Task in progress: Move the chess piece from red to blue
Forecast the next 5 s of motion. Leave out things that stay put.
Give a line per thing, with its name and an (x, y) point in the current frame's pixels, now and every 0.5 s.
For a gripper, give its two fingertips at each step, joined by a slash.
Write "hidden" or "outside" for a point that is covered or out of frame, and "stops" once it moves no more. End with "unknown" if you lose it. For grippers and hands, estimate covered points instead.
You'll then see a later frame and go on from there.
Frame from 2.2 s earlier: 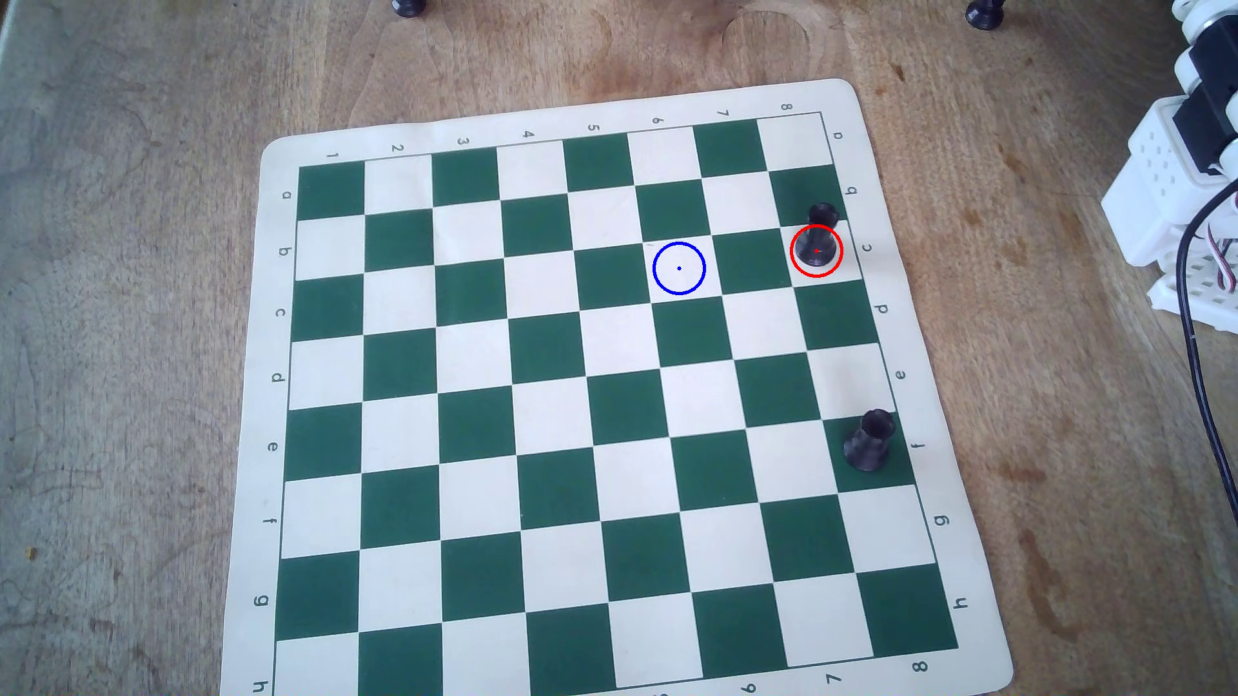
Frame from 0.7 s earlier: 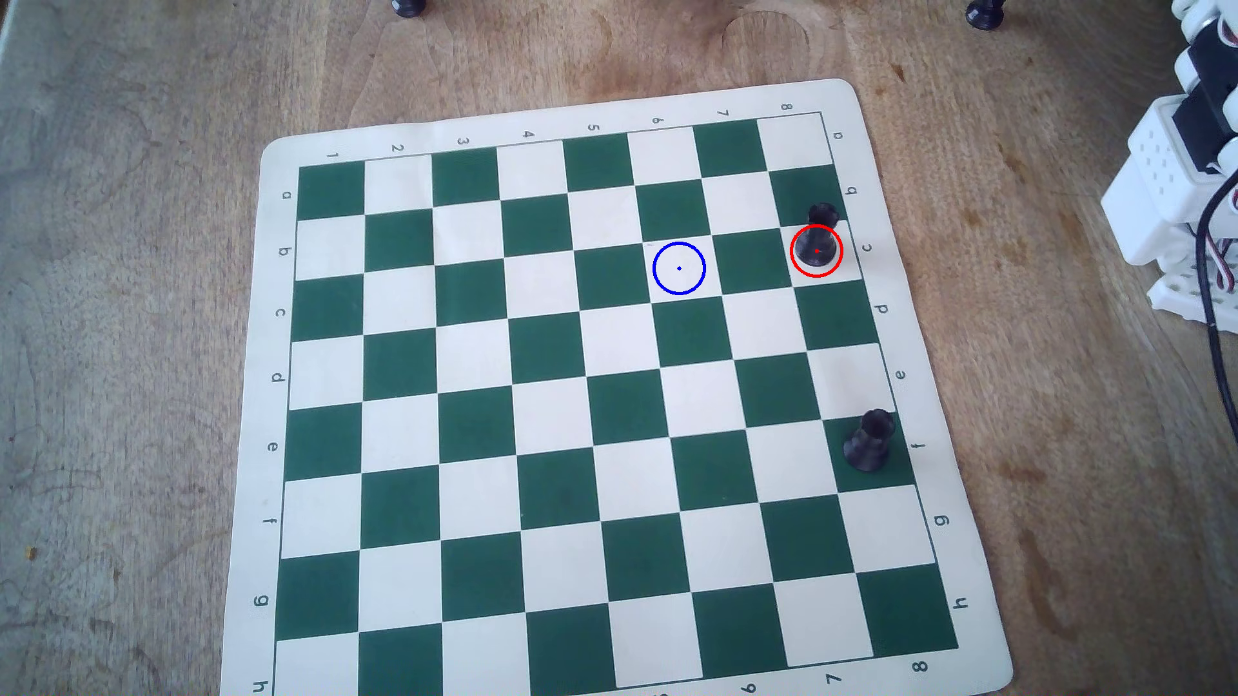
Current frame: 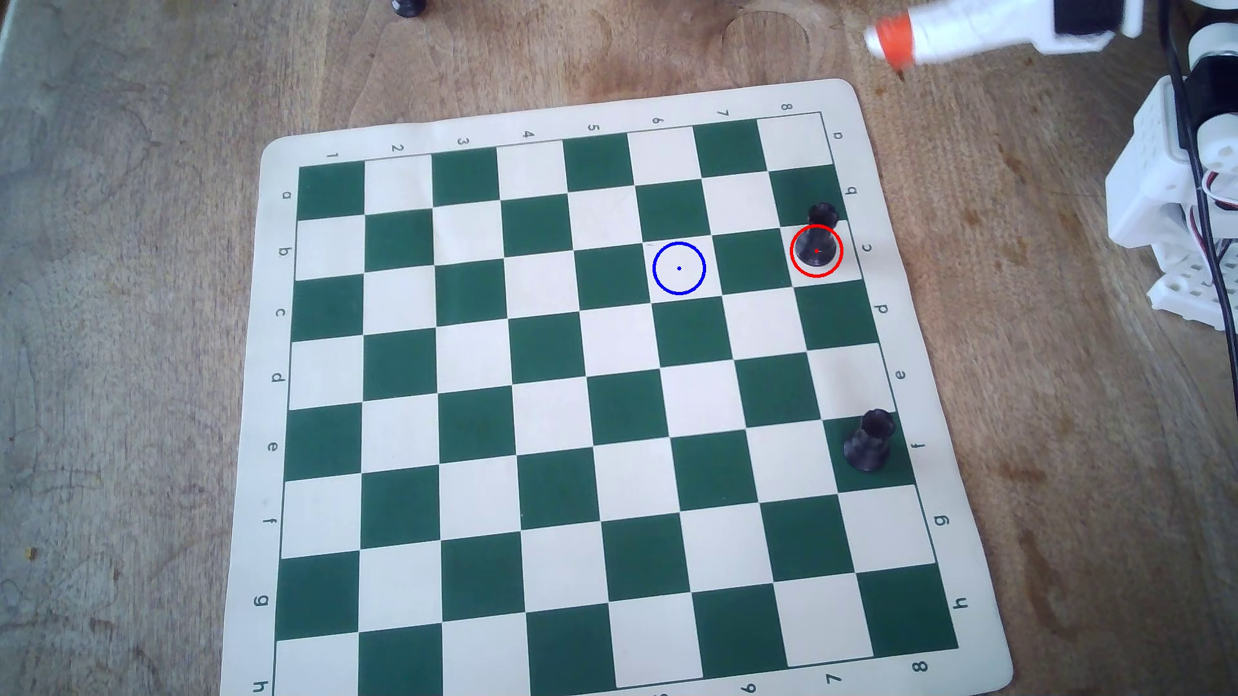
black chess rook: (818, 236) (818, 236) (818, 236) (818, 236) (818, 236) (818, 236) (818, 236) (818, 236) (819, 234) (819, 228) (821, 208)
gripper: outside/(859, 0) (965, 121)/(974, 169) (948, 162)/(961, 230) (902, 212)/(907, 273) (829, 204)/(827, 266) (808, 209)/(805, 270) (798, 217)/(794, 264) (798, 208)/(795, 243) (790, 207)/(788, 236) (794, 210)/(793, 236) (800, 210)/(799, 219)

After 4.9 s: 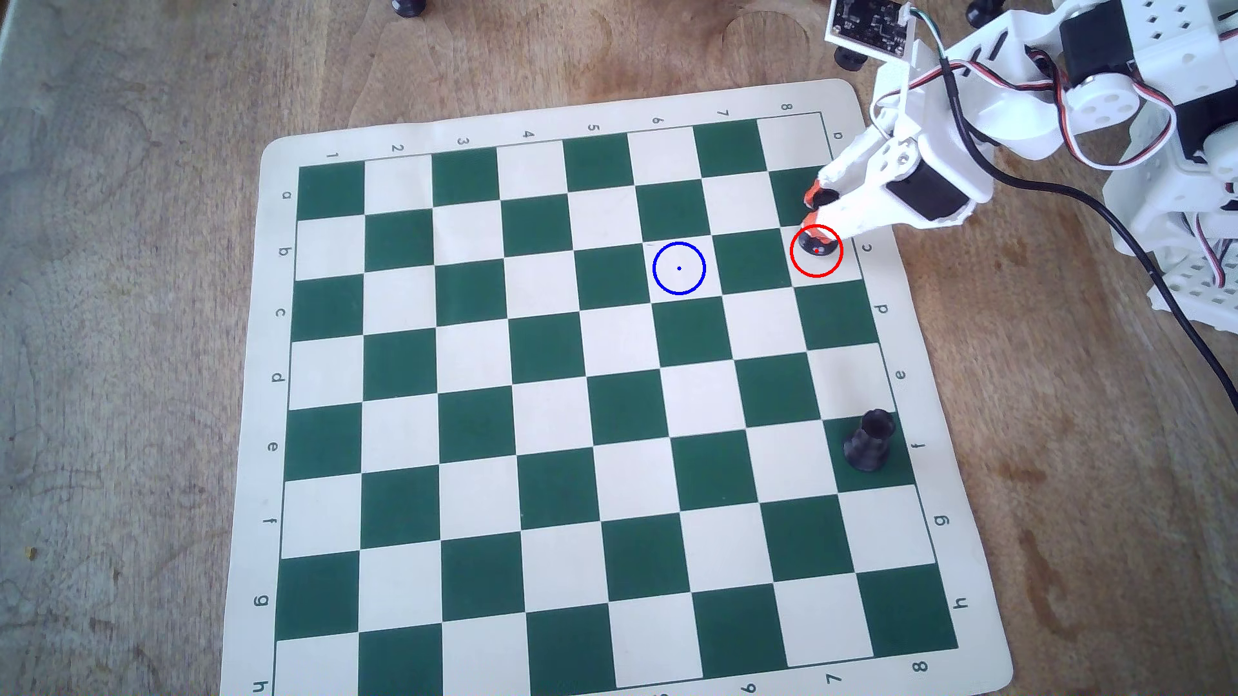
black chess rook: (820, 224) (822, 143) (700, 195) (683, 246) (685, 252) stops
gripper: (797, 211)/(797, 220) (811, 141)/(810, 150) (686, 168)/(684, 177) (665, 235)/(662, 243) (664, 238)/(662, 247) (669, 242)/(667, 251) (671, 250)/(662, 300) (715, 190)/(705, 263) (820, 163)/(823, 181) (801, 15)/(801, 15) outside

